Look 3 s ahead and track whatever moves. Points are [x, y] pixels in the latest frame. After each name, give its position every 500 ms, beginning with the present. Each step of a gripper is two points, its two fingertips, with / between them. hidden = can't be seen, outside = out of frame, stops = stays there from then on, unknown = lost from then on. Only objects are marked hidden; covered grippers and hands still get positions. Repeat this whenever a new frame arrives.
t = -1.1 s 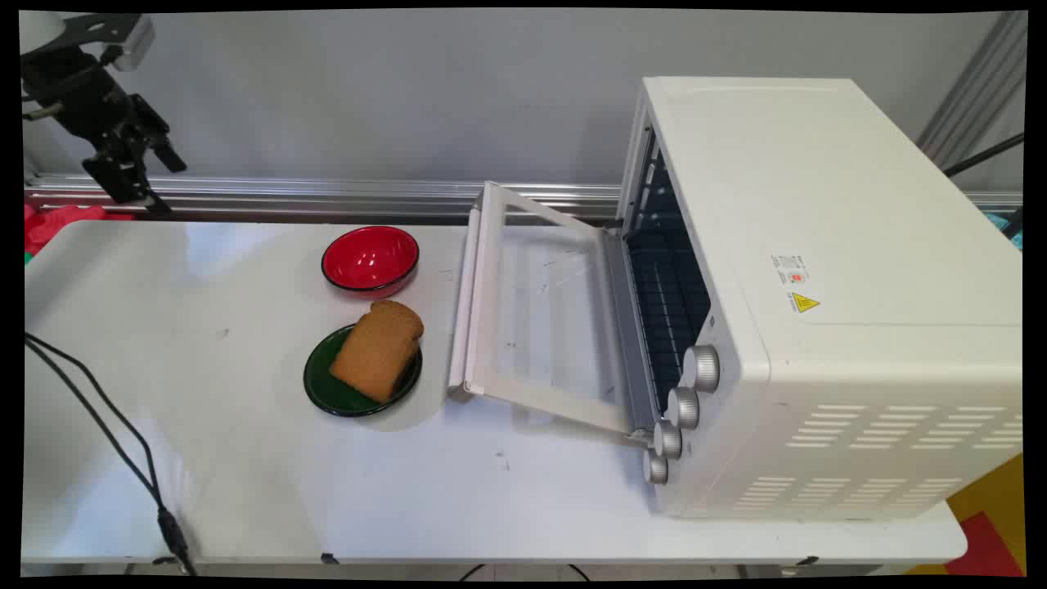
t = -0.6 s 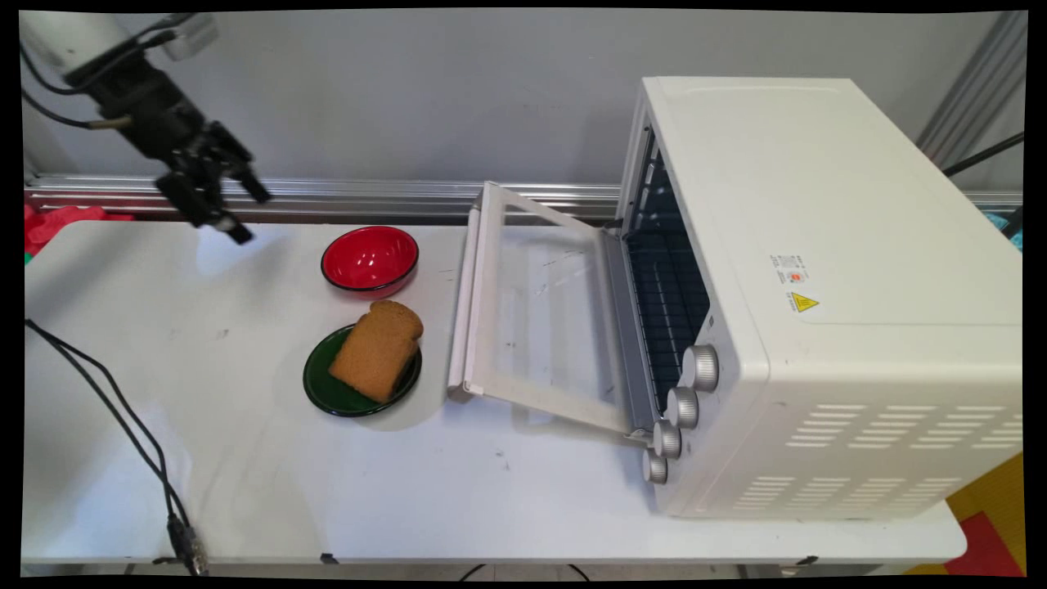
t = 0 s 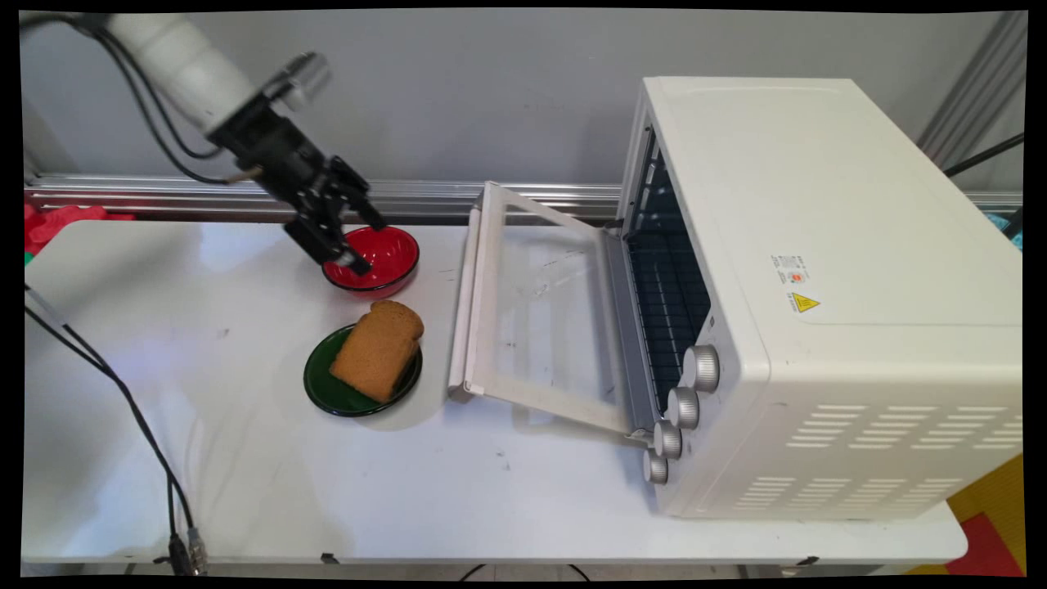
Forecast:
white toaster oven door: [538, 309] [538, 309] [538, 309] [538, 309] [539, 308] [548, 298] [564, 283]
black robot gripper: [363, 270]/[381, 226] [396, 279]/[409, 251] [429, 288]/[436, 276] [446, 299]/[452, 290] [460, 306]/[465, 298] [480, 293]/[484, 286] [502, 275]/[505, 268]

